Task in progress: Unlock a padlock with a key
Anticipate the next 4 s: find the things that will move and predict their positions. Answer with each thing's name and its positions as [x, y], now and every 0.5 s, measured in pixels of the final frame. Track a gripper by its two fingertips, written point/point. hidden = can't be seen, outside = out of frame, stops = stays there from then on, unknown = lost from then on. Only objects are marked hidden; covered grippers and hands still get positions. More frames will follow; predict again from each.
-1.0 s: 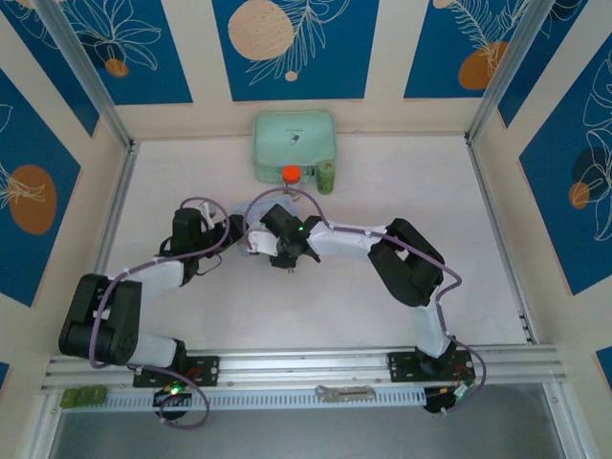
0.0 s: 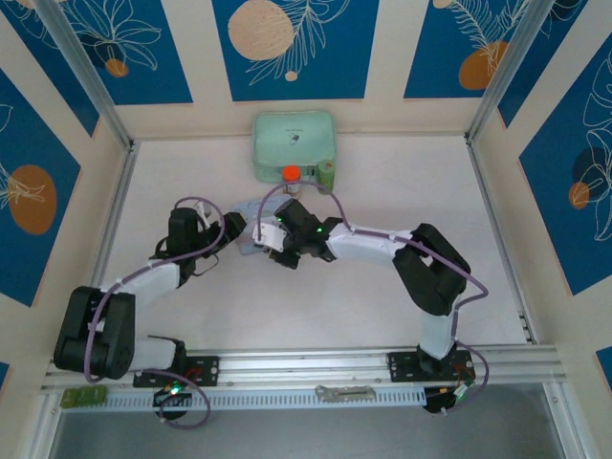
left gripper: [243, 225]/[235, 217] [237, 223]/[228, 215] [230, 222]/[221, 213] [223, 221]/[214, 212] [217, 222]/[207, 213] [210, 223]/[199, 213] [206, 223]/[177, 223] [205, 225]/[157, 232] [212, 229]/[164, 229]
right gripper: [280, 260]/[288, 255] [306, 258]/[316, 253] [332, 255]/[344, 251] [353, 249]/[364, 243] [371, 241]/[379, 233] [388, 233]/[395, 223] [390, 229]/[395, 218] stops

